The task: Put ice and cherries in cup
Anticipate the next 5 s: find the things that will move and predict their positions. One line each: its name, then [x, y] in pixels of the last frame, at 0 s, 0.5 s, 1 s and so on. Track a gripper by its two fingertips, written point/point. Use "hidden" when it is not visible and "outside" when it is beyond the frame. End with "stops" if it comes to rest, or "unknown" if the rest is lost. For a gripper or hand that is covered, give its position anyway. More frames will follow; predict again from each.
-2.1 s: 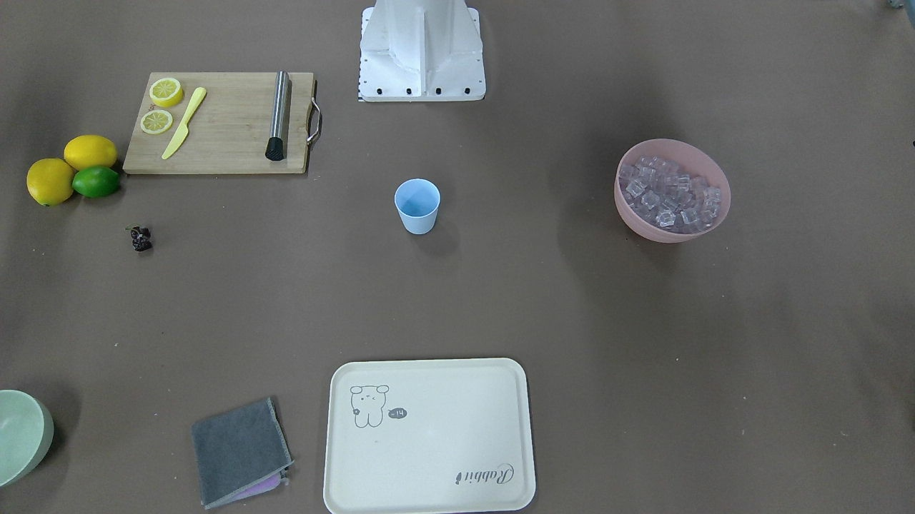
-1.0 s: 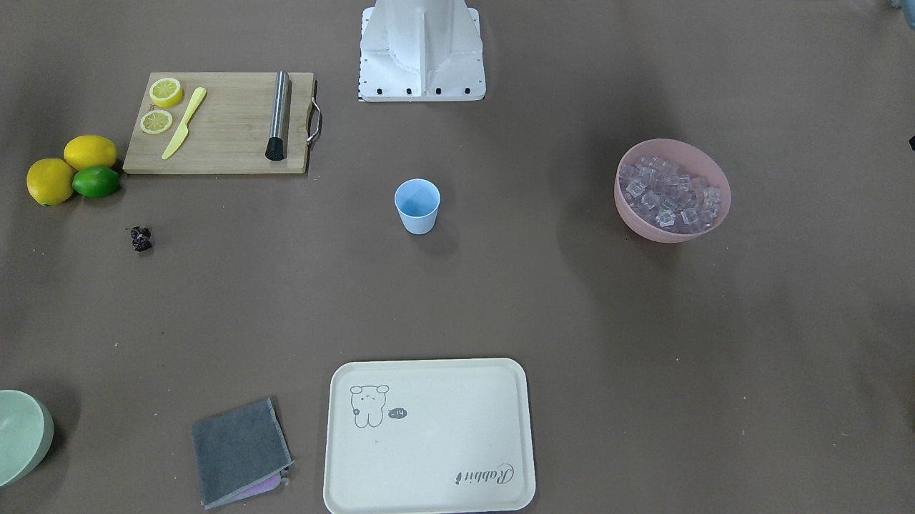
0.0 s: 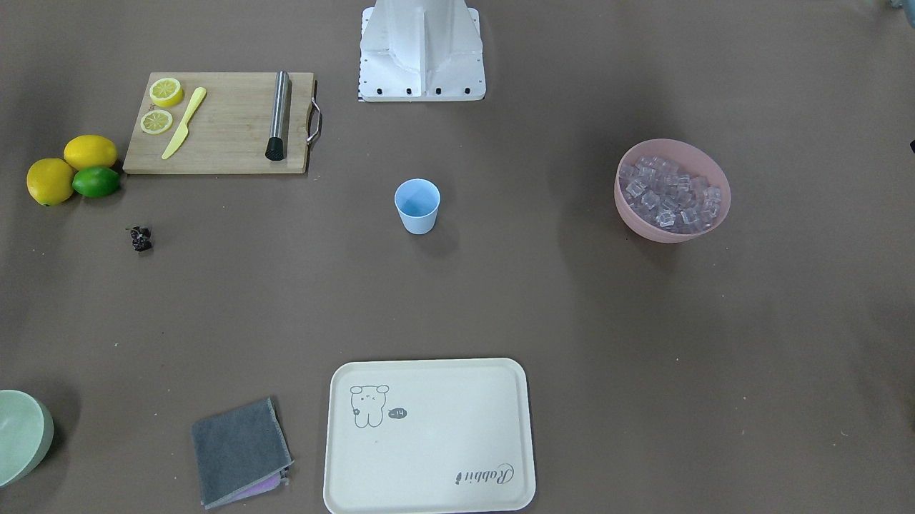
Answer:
robot's left gripper: outside outside outside outside/[908, 158] [872, 188]/[818, 182] [786, 197]/[736, 191] [748, 195]/[700, 196] [730, 195]/[683, 199] [715, 201]/[673, 205] [713, 205]/[676, 209] [707, 207]/[680, 210]

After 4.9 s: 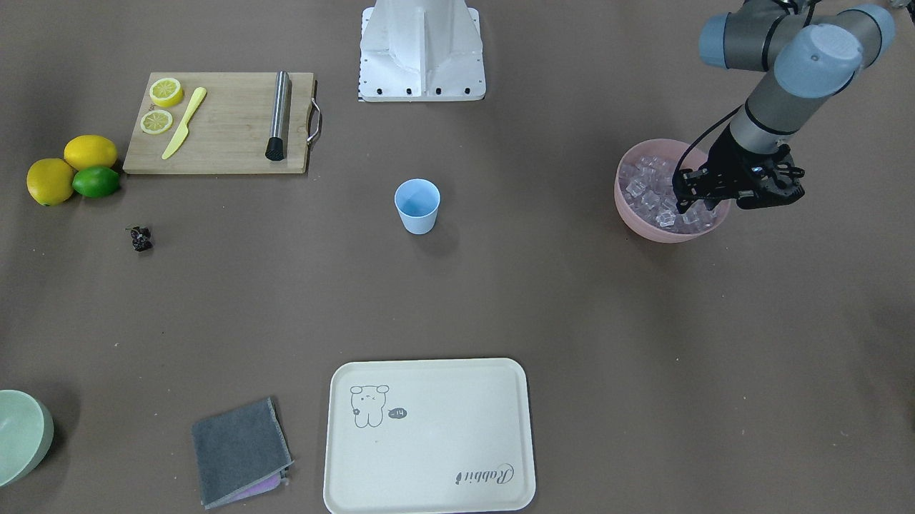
clear ice cube: [691, 216] [691, 216] [691, 216] [691, 214] [679, 208] [629, 195] [523, 188] [440, 186] [429, 197] [418, 208] [415, 211]
robot's left gripper: [708, 206]/[679, 210] [703, 207]/[679, 210] [700, 208]/[677, 210] [699, 210]/[679, 212] [692, 203]/[680, 204] [625, 193]/[613, 194] [503, 183]/[491, 184] [435, 185]/[423, 185] [441, 191]/[404, 193] [518, 185]/[469, 184] [633, 199]/[586, 191]

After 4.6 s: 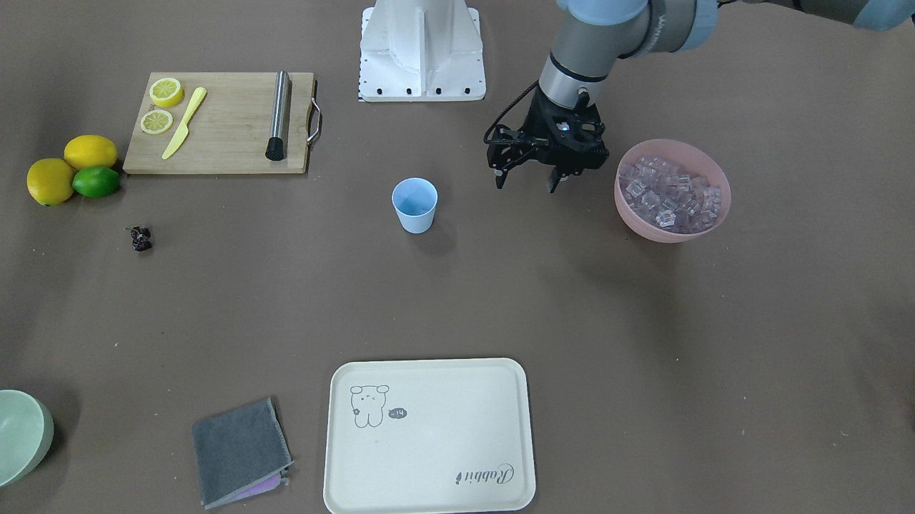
clear ice cube: [665, 217] [665, 217] [665, 217] [665, 217] [665, 217] [665, 217] [667, 217] [656, 215] [604, 206] [552, 197] [504, 194]
robot's left gripper: [545, 190]/[498, 186] [665, 201]/[616, 191] [694, 212]/[647, 201] [695, 215]/[649, 205] [695, 218]/[649, 209] [695, 221]/[649, 213] [693, 221]/[651, 214] [677, 220]/[662, 217] [668, 209]/[652, 206] [596, 196]/[581, 193] [483, 195]/[467, 193]
robot's right gripper: outside outside outside outside outside outside outside outside outside outside [26, 200]/outside

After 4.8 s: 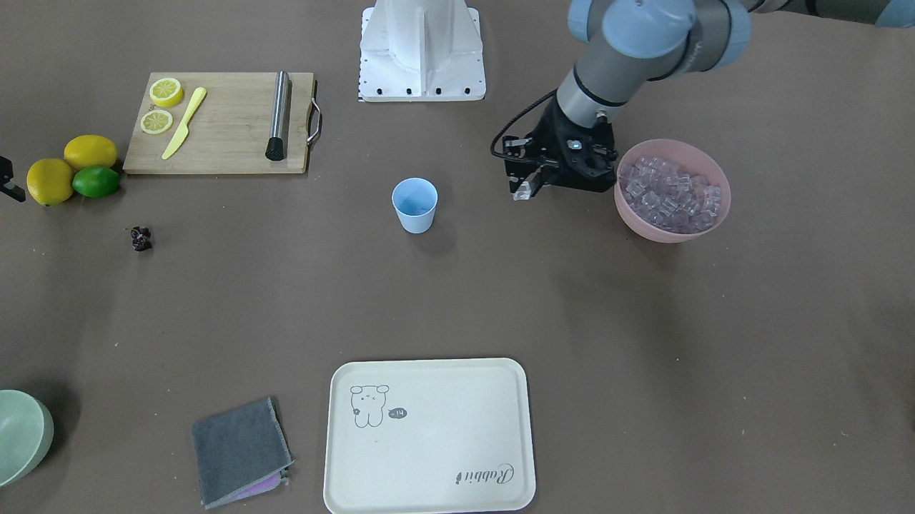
clear ice cube: [522, 191] [479, 198] [437, 205] [415, 208] stops
robot's left gripper: [526, 193]/[511, 190] [445, 196]/[430, 194] [428, 194]/[408, 191] [476, 197]/[427, 190] [610, 188]/[564, 178] [688, 174]/[648, 169] [672, 182]/[637, 182] [662, 190]/[629, 192] [660, 193]/[633, 196] [646, 196]/[643, 197] [645, 194]/[643, 194]

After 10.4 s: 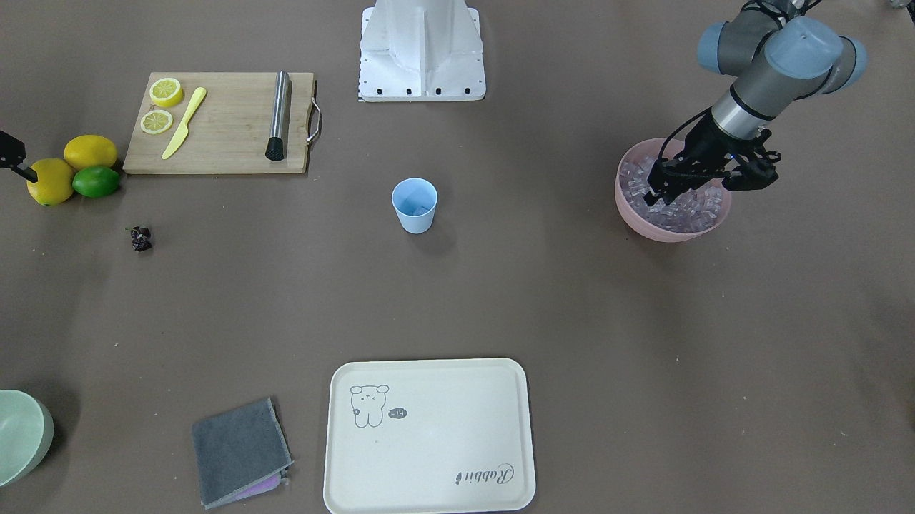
clear ice cube: [656, 204] [657, 200] [640, 193] [573, 182] [471, 186] [418, 192] [416, 198] stops
robot's left gripper: [664, 202]/[646, 203] [661, 203]/[650, 204] [656, 186]/[645, 185] [581, 180]/[568, 179] [463, 189]/[448, 188] [419, 189]/[404, 188] [436, 190]/[398, 189] [463, 182]/[413, 179] [471, 183]/[421, 181] stops
robot's right gripper: [31, 181]/outside [31, 180]/outside [33, 180]/outside [42, 184]/outside [52, 188]/outside [76, 187]/[23, 214] [80, 185]/[28, 213] [104, 209]/[53, 236] [131, 233]/[97, 252] [133, 226]/[111, 239] [129, 223]/[129, 224]

